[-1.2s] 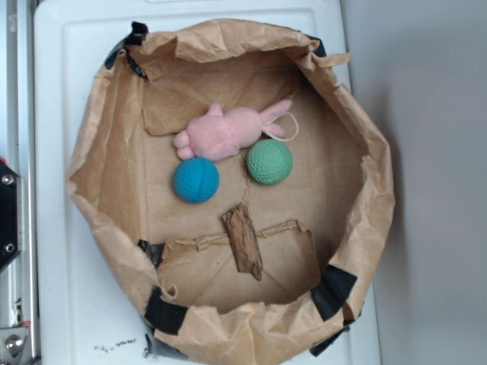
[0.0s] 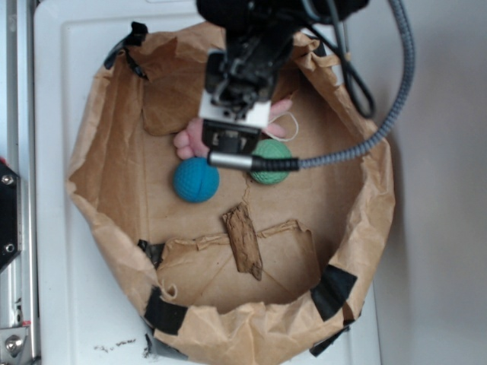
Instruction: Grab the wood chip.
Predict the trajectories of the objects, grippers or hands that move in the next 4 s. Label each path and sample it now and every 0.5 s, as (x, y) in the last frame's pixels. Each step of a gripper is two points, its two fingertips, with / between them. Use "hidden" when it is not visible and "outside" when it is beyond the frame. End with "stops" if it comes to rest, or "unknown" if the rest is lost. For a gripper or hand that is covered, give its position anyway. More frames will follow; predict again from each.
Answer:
green dimpled ball: (269, 161) (269, 161) (269, 161) hidden hidden hidden hidden hidden (243, 170)
black robot gripper: (232, 138)/(245, 82) (194, 147)/(231, 102) (143, 209)/(183, 167) (180, 233)/(220, 194) (226, 213)/(270, 177) (209, 195)/(256, 161) (220, 225)/(261, 190) (199, 235)/(238, 198) (186, 242)/(224, 202)

